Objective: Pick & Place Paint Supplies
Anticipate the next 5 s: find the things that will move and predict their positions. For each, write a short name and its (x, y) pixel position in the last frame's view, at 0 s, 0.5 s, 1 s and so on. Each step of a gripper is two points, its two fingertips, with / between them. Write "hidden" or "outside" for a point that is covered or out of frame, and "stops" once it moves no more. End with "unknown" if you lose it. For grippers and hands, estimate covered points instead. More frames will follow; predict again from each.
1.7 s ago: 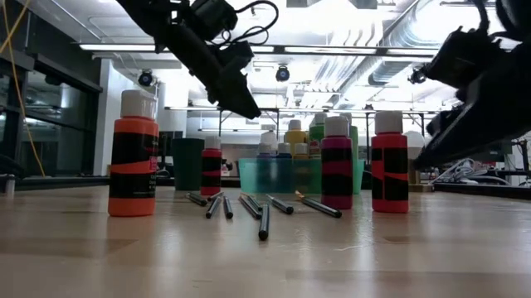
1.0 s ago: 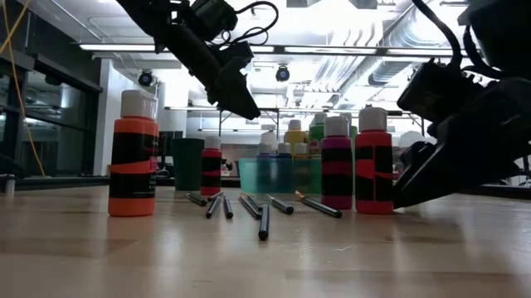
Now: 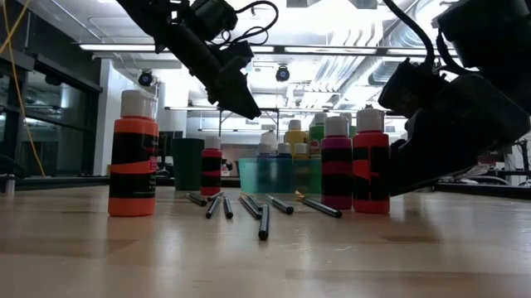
red paint bottle: (371, 161) (373, 160) (373, 153) (366, 121) (329, 97) (293, 100) (276, 104) (272, 105) (270, 108) (268, 112) (265, 116)
robot's left gripper: (253, 117)/(258, 115) (253, 117)/(258, 115) (255, 117)/(260, 113) (264, 109)/(267, 103) (281, 87)/(281, 81) (275, 75)/(272, 69) (272, 87)/(267, 81) (278, 91)/(274, 86) (277, 90)/(275, 87) (272, 97)/(271, 96) (266, 98)/(268, 99)
robot's right gripper: (369, 191)/(362, 199) (367, 197)/(363, 201) (385, 198)/(380, 202) (370, 142)/(371, 146) (326, 127)/(327, 132) (285, 121)/(287, 125) (265, 126)/(269, 130) (266, 127)/(270, 131) (268, 130)/(271, 133) (289, 136)/(295, 142) (310, 130)/(317, 137)

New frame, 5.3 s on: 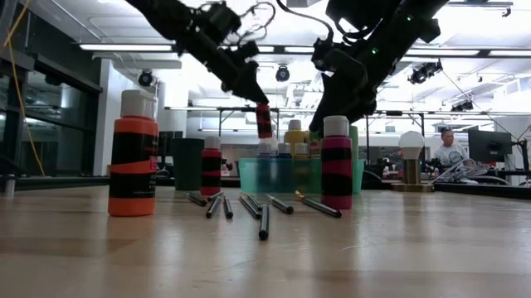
magenta paint bottle: (336, 163) (336, 163) (336, 163) (336, 163) (336, 163) (336, 163) (336, 163) (336, 163) (335, 163) (334, 163) (319, 152)
robot's left gripper: (263, 104)/(266, 103) (259, 130)/(262, 130) (268, 138)/(270, 138) (268, 141)/(270, 141) (269, 141)/(272, 140) (262, 127)/(265, 126) (243, 118)/(244, 116) (238, 104)/(239, 101) (238, 101)/(239, 98) (238, 101)/(239, 98) (242, 98)/(241, 94)
robot's right gripper: (311, 130)/(320, 136) (311, 127)/(321, 134) (310, 125)/(321, 132) (309, 125)/(321, 132) (310, 124)/(321, 132) (335, 127)/(345, 128) (393, 156)/(398, 157) (378, 184)/(376, 188) (339, 210)/(340, 214) (333, 211)/(334, 211) (320, 185)/(322, 188)

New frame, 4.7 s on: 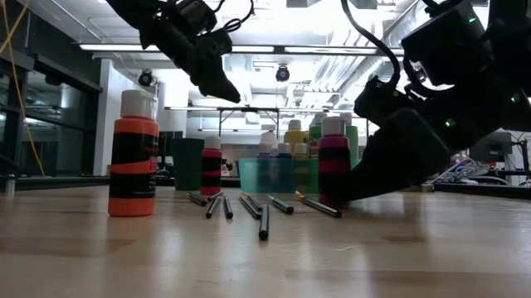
magenta paint bottle: (334, 163) (307, 143) (278, 117) (271, 110) (271, 110) (271, 111) (265, 120) (256, 116) (250, 136) (252, 145) (254, 154)
robot's left gripper: (238, 101)/(238, 98) (255, 82)/(252, 79) (263, 73)/(254, 65) (275, 88)/(270, 81) (276, 92)/(274, 87) (275, 93)/(273, 89) (269, 102)/(269, 103) (257, 97)/(259, 99) (253, 120)/(255, 120) (260, 132)/(262, 133) (257, 144)/(261, 145)
robot's right gripper: (331, 205)/(332, 205) (305, 173)/(309, 176) (271, 140)/(276, 143) (266, 135)/(271, 138) (265, 134)/(270, 137) (265, 134)/(271, 139) (296, 111)/(304, 120) (303, 109)/(311, 117) (308, 108)/(318, 115) (307, 109)/(318, 117) (308, 112)/(319, 120)

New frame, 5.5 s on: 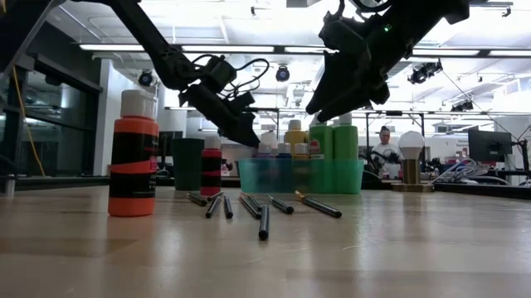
pink paint bottle: (212, 166) (212, 166) (212, 166) (212, 166) (212, 166) (212, 166) (212, 166) (212, 166) (212, 166) (232, 140) (246, 125)
robot's left gripper: (256, 145)/(261, 146) (252, 134)/(258, 134) (228, 115)/(230, 111) (198, 131)/(194, 128) (210, 131)/(206, 131) (210, 133)/(206, 133) (217, 141)/(213, 141) (217, 148)/(214, 148) (221, 146)/(219, 147) (238, 119)/(238, 120) (249, 106)/(250, 108)
robot's right gripper: (308, 112)/(318, 120) (309, 111)/(319, 118) (292, 125)/(303, 131) (297, 131)/(306, 135) (303, 131)/(310, 135) (336, 124)/(340, 124) (373, 114)/(373, 124) (380, 125)/(381, 135) stops

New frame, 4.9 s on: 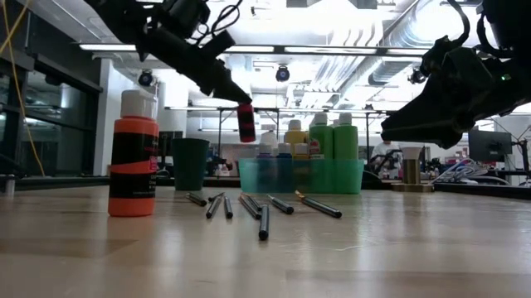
pink paint bottle: (246, 119) (249, 149) (247, 154) (248, 151) (249, 161) (250, 164) stops
robot's left gripper: (249, 100)/(250, 101) (252, 128)/(254, 130) (250, 134)/(252, 135) (251, 132)/(253, 132) (252, 145)/(255, 145) (252, 145)/(256, 145) (240, 115)/(244, 114) (180, 96)/(162, 84) (167, 80)/(129, 65) (171, 111)/(126, 95) (178, 104)/(137, 91)

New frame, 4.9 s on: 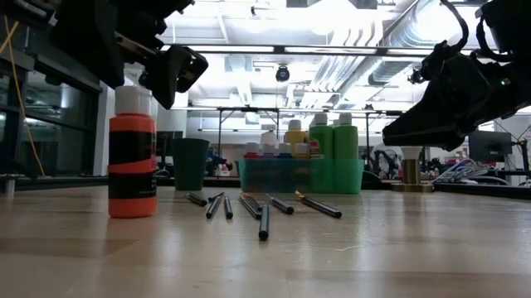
orange paint bottle: (133, 153) (137, 154) (138, 154) (138, 154) (142, 155) (146, 155) (173, 141) (231, 104) (244, 128) (251, 149) (251, 152)
robot's left gripper: (170, 108)/(124, 92) (163, 96)/(119, 78) (166, 106)/(116, 91) (168, 123)/(117, 110) (171, 123)/(121, 112) (158, 122)/(133, 116) (188, 102)/(174, 104) (232, 85)/(231, 90) (243, 111)/(244, 115) (253, 132)/(254, 136) (250, 130)/(252, 131)

